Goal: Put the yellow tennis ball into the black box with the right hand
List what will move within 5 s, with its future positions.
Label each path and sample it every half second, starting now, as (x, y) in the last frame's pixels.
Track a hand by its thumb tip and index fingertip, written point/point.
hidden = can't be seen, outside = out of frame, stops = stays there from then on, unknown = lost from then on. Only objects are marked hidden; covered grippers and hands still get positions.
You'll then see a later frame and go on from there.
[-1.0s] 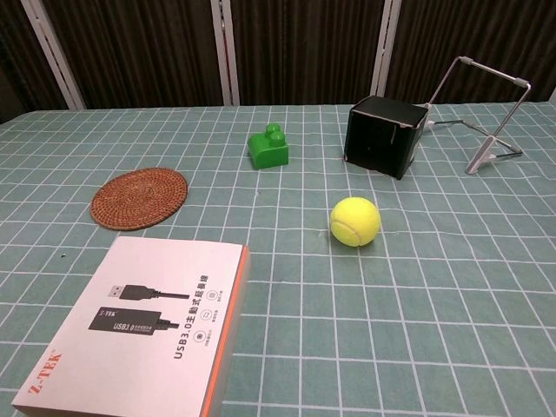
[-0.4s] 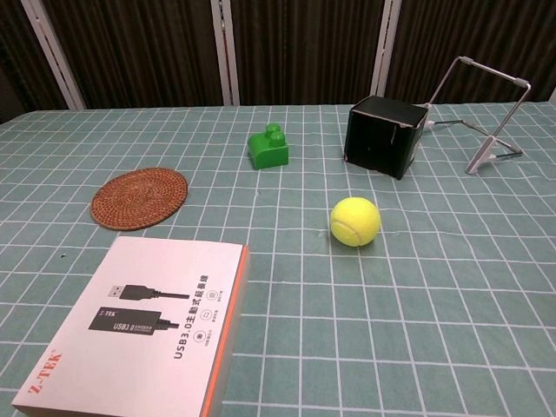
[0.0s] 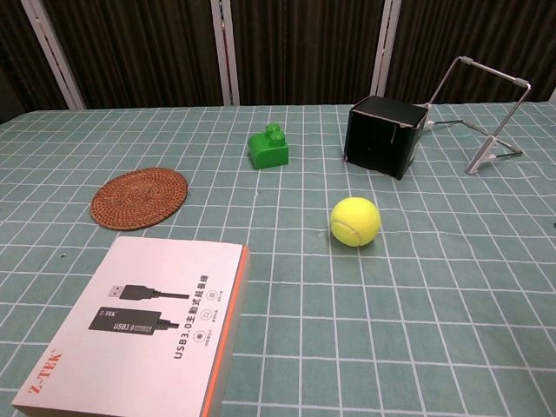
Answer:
yellow tennis ball: (354, 222) (354, 222) (354, 222) (354, 222) (355, 220) (356, 214) (360, 203) (365, 192) (367, 181) (371, 169) (371, 158)
right robot hand: outside (486, 315)/(441, 239) (413, 295)/(381, 274) (356, 254)/(331, 265) (346, 248)/(323, 258) (348, 240)/(324, 229) (356, 246)/(333, 211) (362, 232)/(339, 198) (370, 220)/(347, 189) (363, 208)/(343, 169) (362, 189)/(344, 155)

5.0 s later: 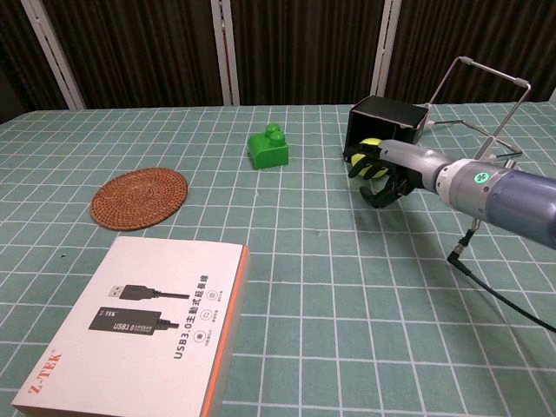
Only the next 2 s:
yellow tennis ball: (371, 158) (367, 146) (375, 142) stops
right robot hand: (362, 189)/(344, 155) (374, 182)/(357, 149) (362, 177)/(345, 145) (362, 174)/(347, 141) (360, 183)/(336, 143)

